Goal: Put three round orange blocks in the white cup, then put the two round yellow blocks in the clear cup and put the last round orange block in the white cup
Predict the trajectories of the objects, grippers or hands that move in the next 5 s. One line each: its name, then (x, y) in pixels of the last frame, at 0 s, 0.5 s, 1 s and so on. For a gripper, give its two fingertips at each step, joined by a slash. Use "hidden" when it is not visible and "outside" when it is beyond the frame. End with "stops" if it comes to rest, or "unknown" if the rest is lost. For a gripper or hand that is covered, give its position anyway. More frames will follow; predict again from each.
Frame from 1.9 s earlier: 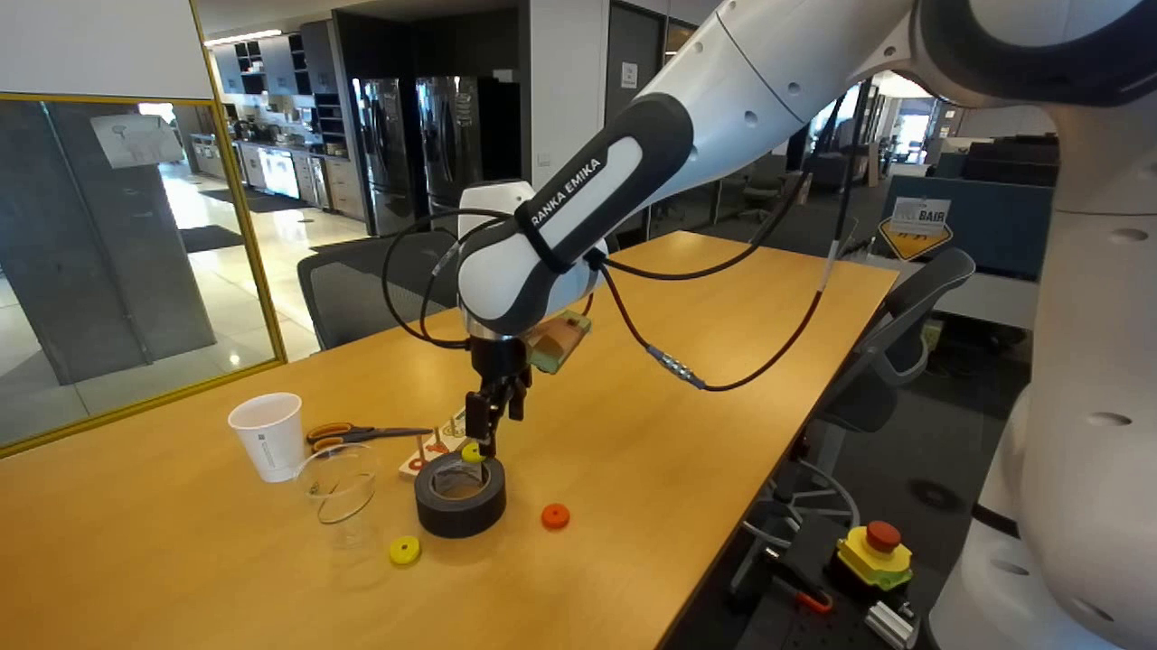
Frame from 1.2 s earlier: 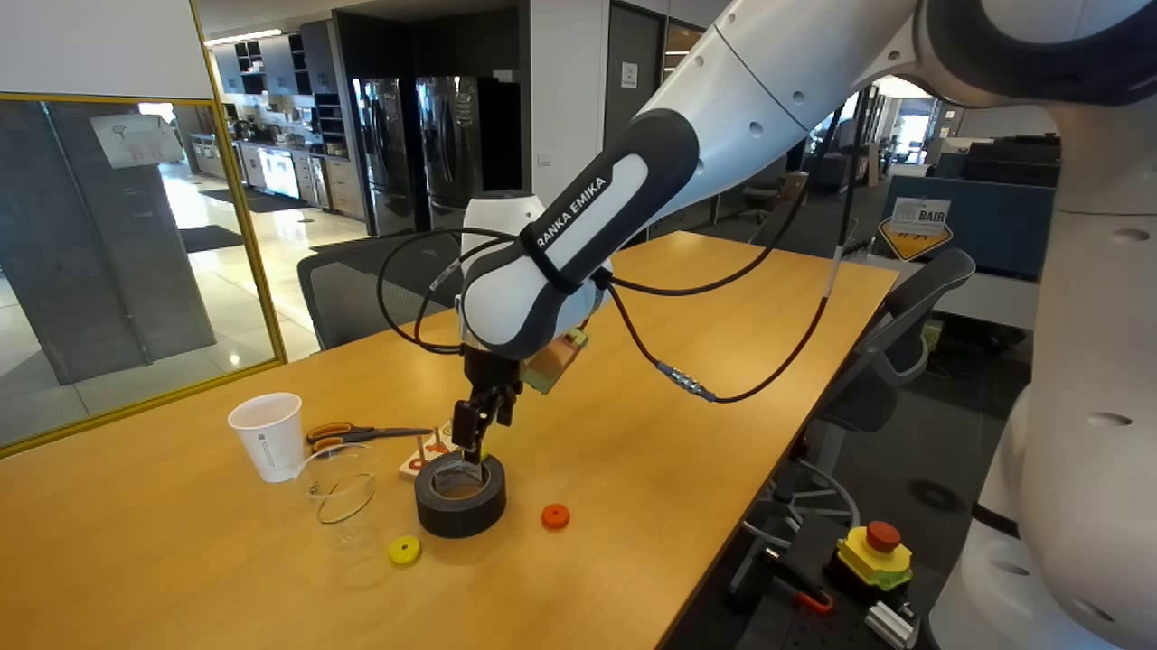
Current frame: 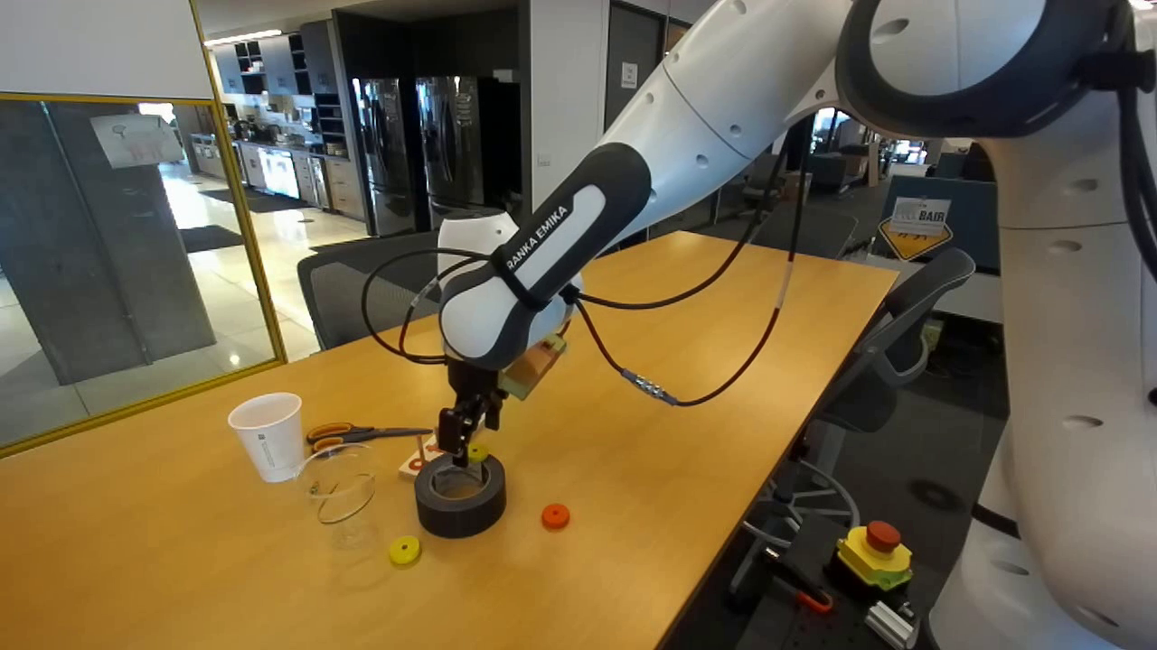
yellow round block: (474, 451) (474, 451) (474, 451) (474, 451) (470, 440) (444, 418) (398, 424) (355, 439) (341, 474) (342, 526) (342, 534)
gripper: (491, 428)/(462, 464) (496, 431)/(469, 466) (494, 439)/(467, 474) (485, 449)/(471, 467) (479, 442)/(467, 458) (452, 416)/(438, 432) (402, 423)/(387, 441) (354, 438)/(338, 458) (342, 446)/(325, 466) (353, 429)/(322, 466) (366, 419)/(330, 462)

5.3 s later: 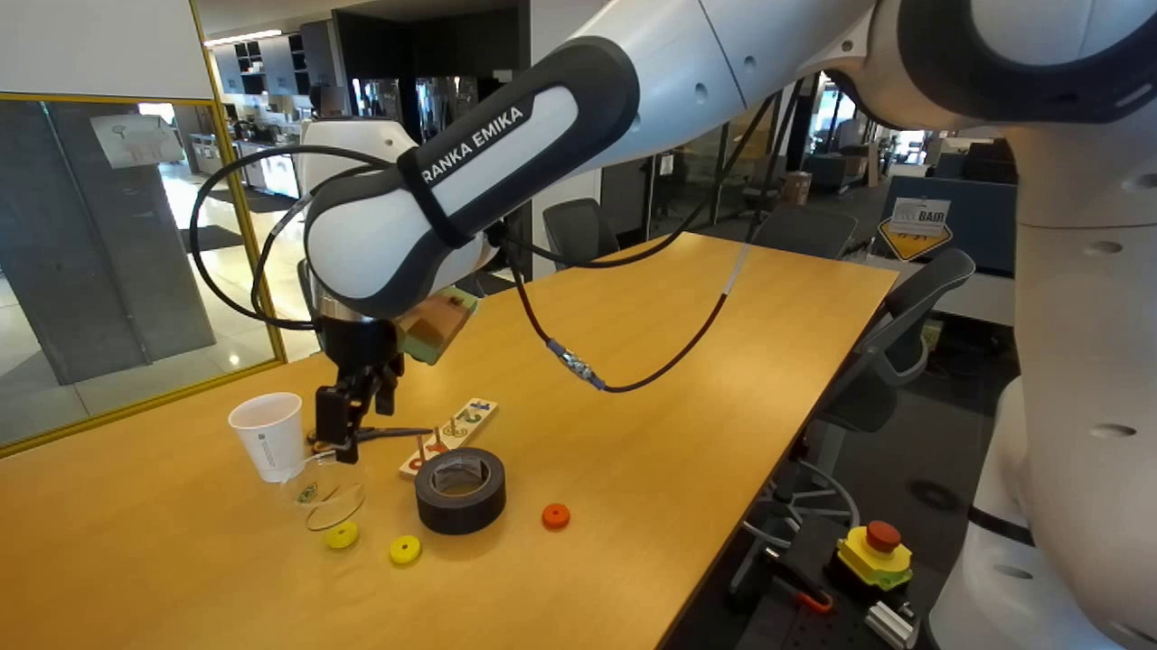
gripper: (384, 413)/(350, 457) (426, 447)/(398, 496) (448, 486)/(422, 539) (443, 512)/(415, 566) (429, 510)/(397, 564) (395, 492)/(354, 547) (404, 511)/(359, 565) (413, 530)/(367, 583) (417, 524)/(371, 573) (427, 505)/(385, 556) (427, 510)/(385, 563)

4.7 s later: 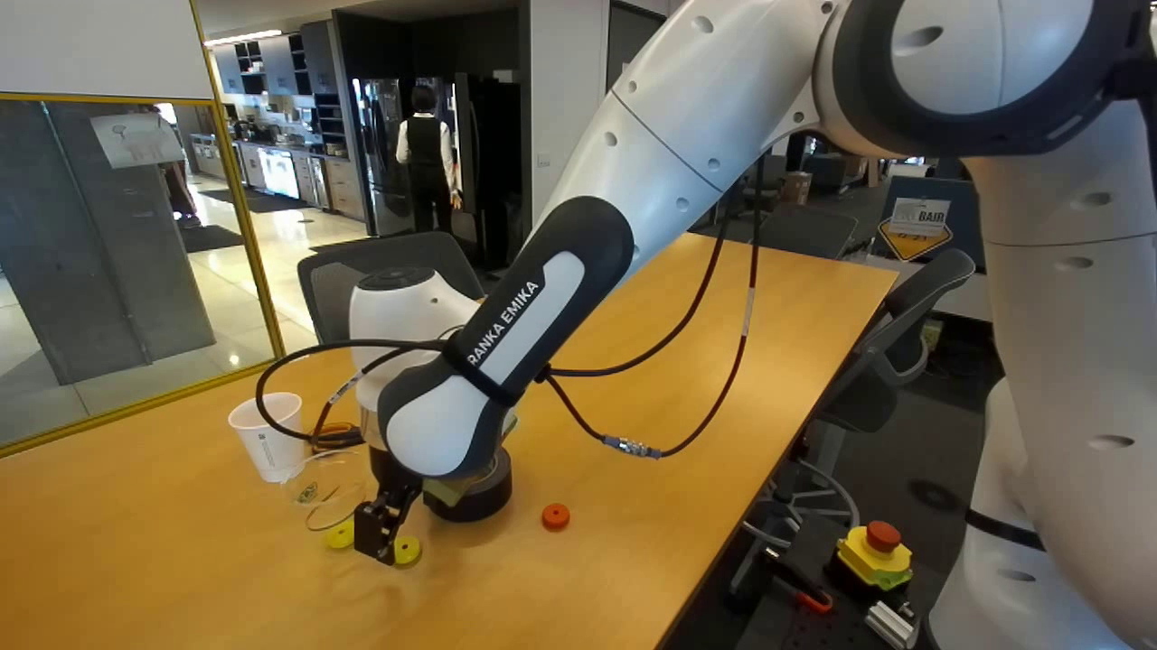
yellow round block: (405, 549) (405, 549) (405, 549) (405, 549) (404, 549) (399, 550) (385, 517) (372, 483) (358, 469) (346, 507) (336, 534)
gripper: (429, 506)/(387, 558) (426, 514)/(384, 568) (426, 532)/(384, 589) (423, 531)/(381, 587) (417, 538)/(384, 583) (408, 543)/(389, 567) (406, 512)/(387, 536) (393, 469)/(372, 492) (367, 448)/(345, 469) (350, 464)/(326, 485) (362, 447)/(320, 484)

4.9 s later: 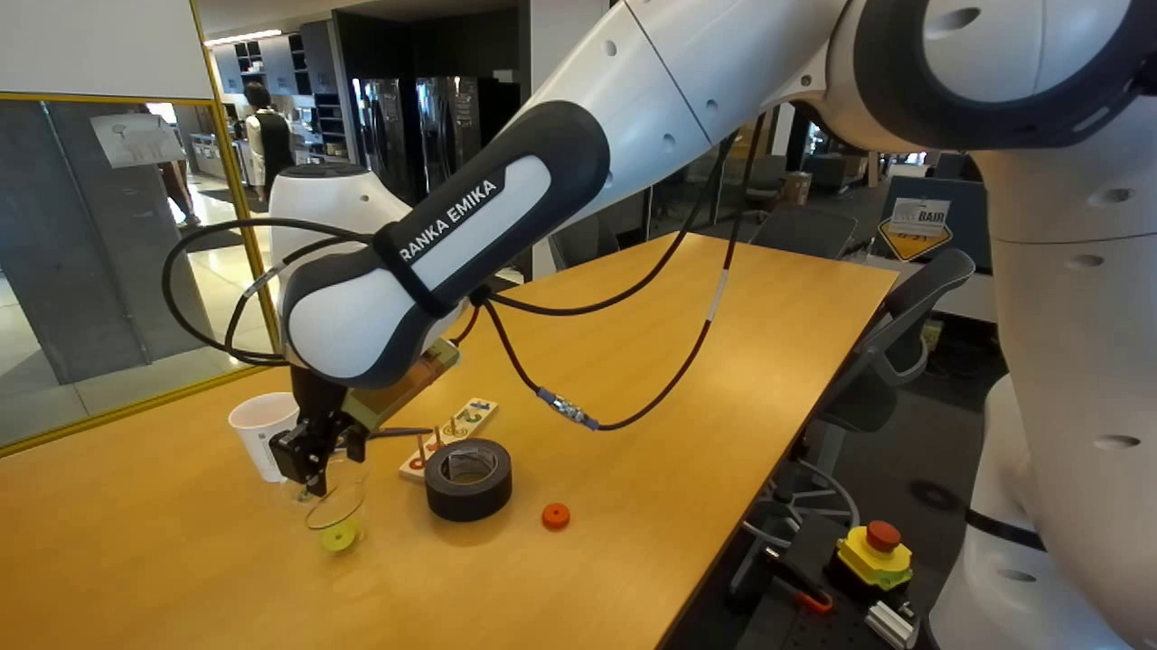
orange round block: (555, 516) (555, 516) (555, 516) (555, 516) (555, 516) (555, 516) (555, 516) (555, 516) (557, 516) (539, 502) (459, 424)
gripper: (354, 458)/(319, 488) (403, 392)/(354, 435) (496, 374)/(454, 414) (550, 425)/(513, 463) (571, 460)/(534, 498) (577, 477)/(541, 514) (576, 490)/(541, 528) (577, 498)/(541, 536) (563, 508)/(542, 530) (547, 495)/(530, 512) (466, 416)/(448, 432)

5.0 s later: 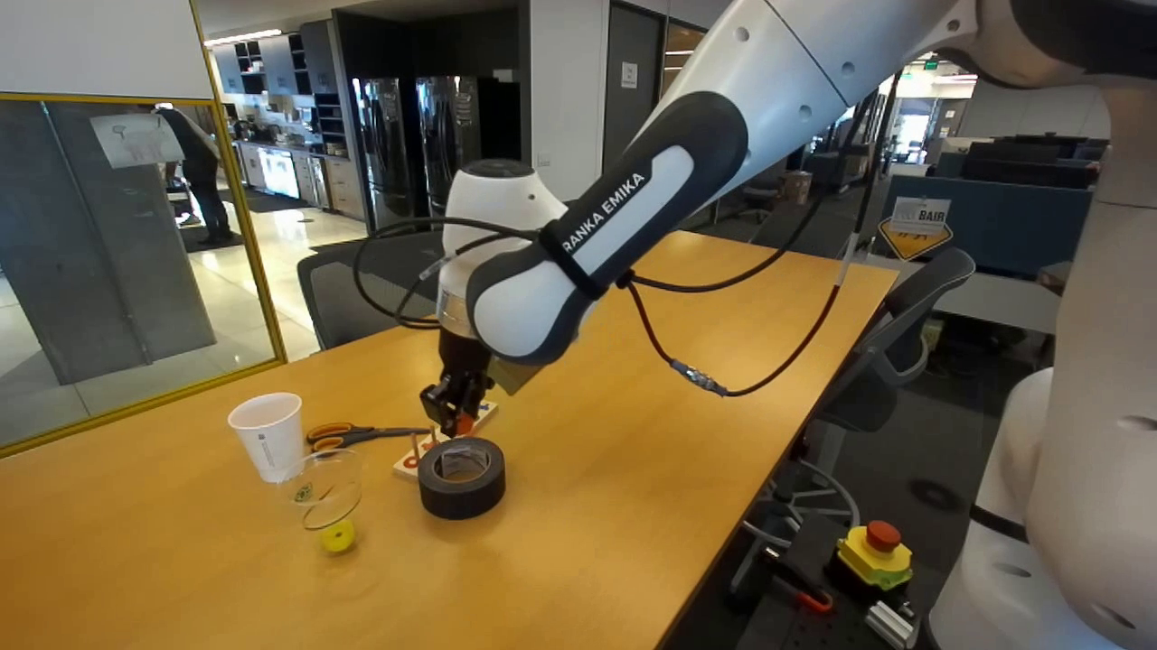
orange round block: (459, 424) (359, 416) (310, 410) (288, 404) (265, 398) hidden hidden hidden hidden hidden hidden
gripper: (466, 416)/(448, 432) (363, 402)/(340, 418) (300, 398)/(275, 414) (281, 393)/(256, 407) (276, 391)/(251, 405) (300, 378)/(251, 405) (369, 334)/(323, 362) (461, 297)/(426, 320) (565, 268)/(543, 289) (632, 284)/(612, 304) (689, 280)/(666, 298)

